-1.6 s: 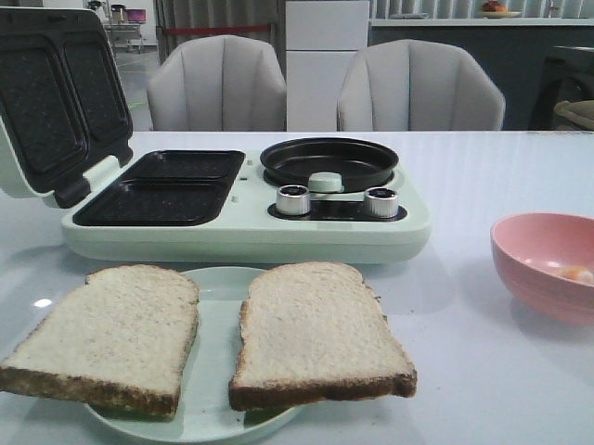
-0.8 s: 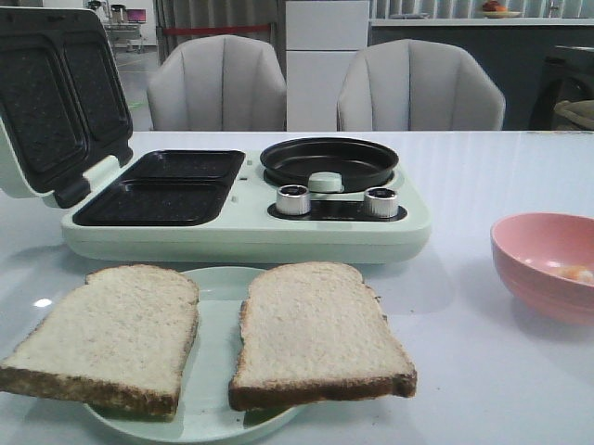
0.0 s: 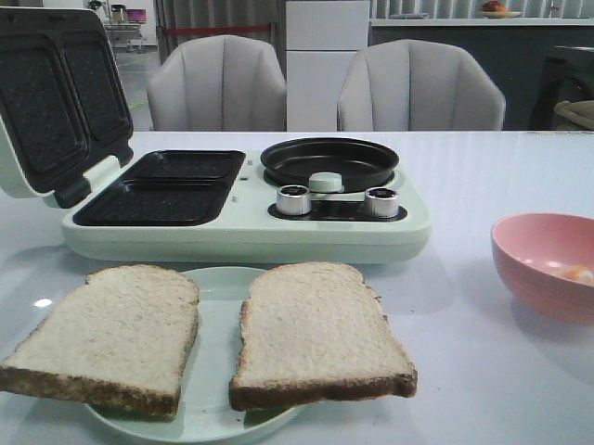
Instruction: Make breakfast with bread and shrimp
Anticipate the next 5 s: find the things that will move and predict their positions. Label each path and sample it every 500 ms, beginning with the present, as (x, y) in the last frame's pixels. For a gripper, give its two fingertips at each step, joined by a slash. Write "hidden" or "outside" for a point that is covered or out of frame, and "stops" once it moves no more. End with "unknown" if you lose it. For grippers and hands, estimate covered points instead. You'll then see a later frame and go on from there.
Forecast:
bread slice: (110, 339) (110, 339) (110, 339) (110, 339) (110, 339) (111, 327) (117, 267) (147, 146) (175, 69) (197, 124) (191, 147)
left gripper: outside outside outside outside (58, 297)/(28, 426) (75, 312)/(56, 375) (84, 253)/(69, 278) (110, 122)/(97, 143) (145, 51)/(134, 73) (179, 108)/(154, 164) (178, 131)/(140, 195)

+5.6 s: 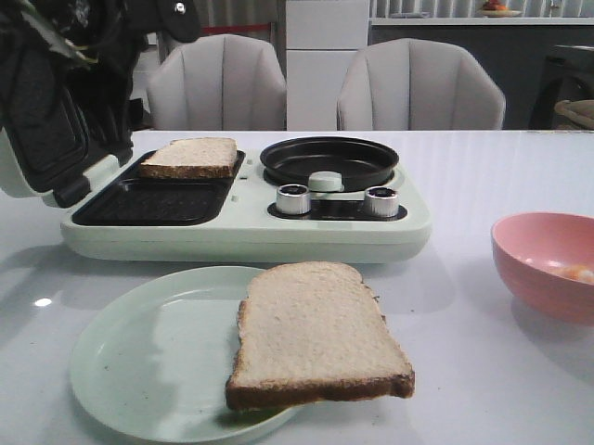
bread slice: (317, 337) (317, 337) (317, 337) (317, 337) (317, 337) (315, 338) (290, 252) (213, 124) (126, 146) (142, 181) (141, 184)
right gripper: outside outside outside (474, 250)/(566, 284) (383, 297)/(470, 327) (324, 327)/(387, 347) (315, 231)/(345, 242) (237, 100)/(265, 113) (143, 129)/(173, 147) (152, 158)/(199, 211) outside

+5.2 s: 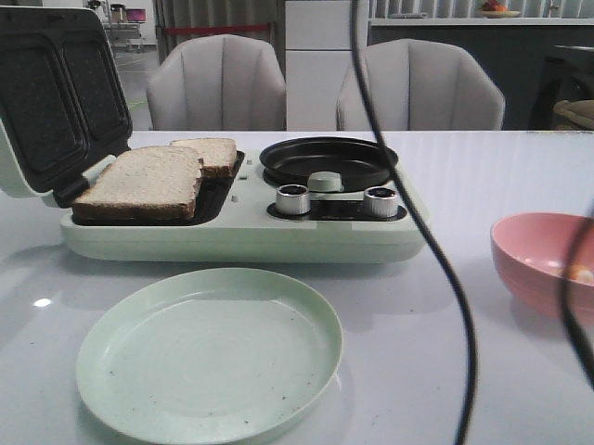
bread slice: (141, 184) (141, 184) (141, 184) (141, 184) (141, 184) (141, 184) (141, 184) (143, 188) (144, 192) (145, 195) (145, 197)
mint green sandwich maker lid: (58, 102) (58, 102) (58, 102) (58, 102) (58, 102) (58, 102) (58, 102) (97, 122) (143, 145) (158, 154) (159, 155)
left gripper: outside outside outside outside outside outside outside outside (124, 78)/(113, 102) (58, 54)/(47, 90) outside

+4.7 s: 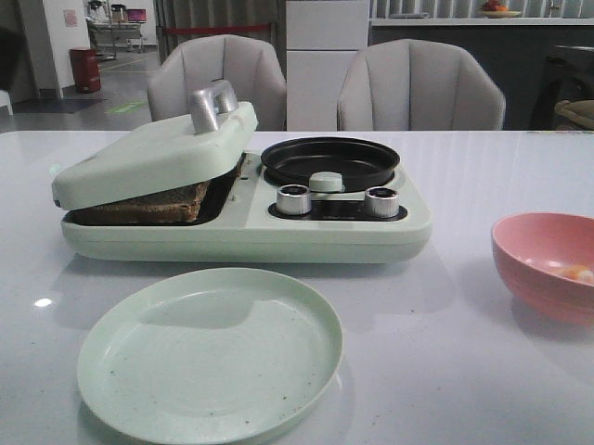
pink bowl: (553, 267) (553, 267) (553, 267) (553, 267) (553, 267) (549, 254) (489, 89) (378, 19) (356, 28) (354, 22) (358, 19)
shrimp: (575, 275) (575, 275) (575, 275) (575, 275) (575, 275) (569, 263) (479, 103) (378, 50) (360, 64) (351, 64) (353, 64)
shrimp: hidden hidden hidden hidden hidden hidden (483, 116) (371, 59) (355, 73) (352, 153) (350, 175)
right gripper: outside outside outside outside outside outside (527, 76)/(559, 72) outside (328, 35)/(338, 22) (328, 26)/(339, 13) (333, 23)/(344, 10)

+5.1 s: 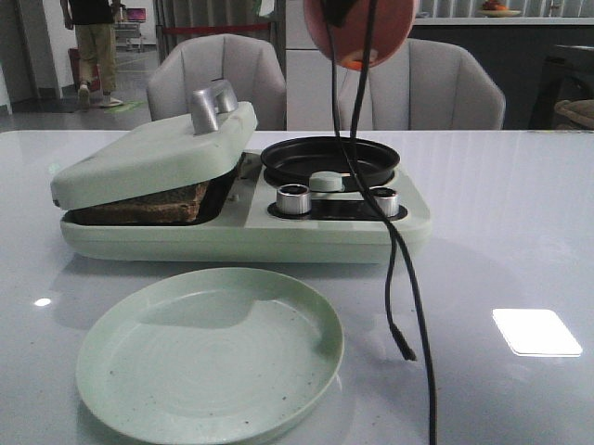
pink bowl: (359, 19) (365, 2) (389, 8) (479, 69) (555, 194) (551, 252) (552, 259) stops
shrimp: (355, 64) (351, 115) (347, 167) stops

